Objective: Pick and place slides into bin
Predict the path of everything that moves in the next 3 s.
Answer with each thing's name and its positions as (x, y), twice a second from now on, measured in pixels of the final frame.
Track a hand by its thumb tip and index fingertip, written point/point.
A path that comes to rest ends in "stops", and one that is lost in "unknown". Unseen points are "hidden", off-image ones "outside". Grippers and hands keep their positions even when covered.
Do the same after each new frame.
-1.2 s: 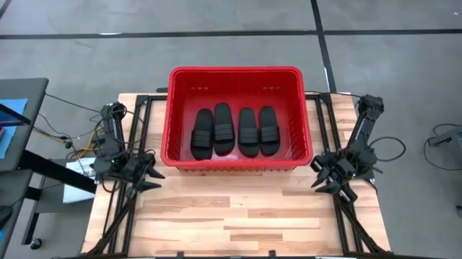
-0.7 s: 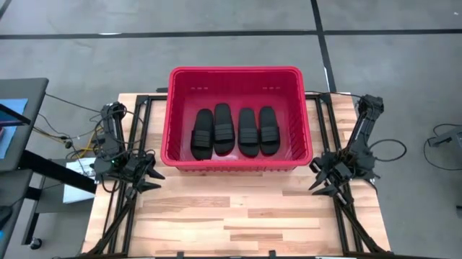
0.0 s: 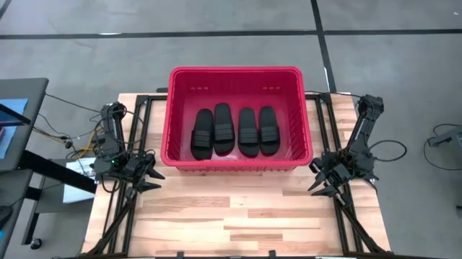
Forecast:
human hand: outside outside outside (0, 224)/(2, 220) (0, 218)/(4, 213) stops

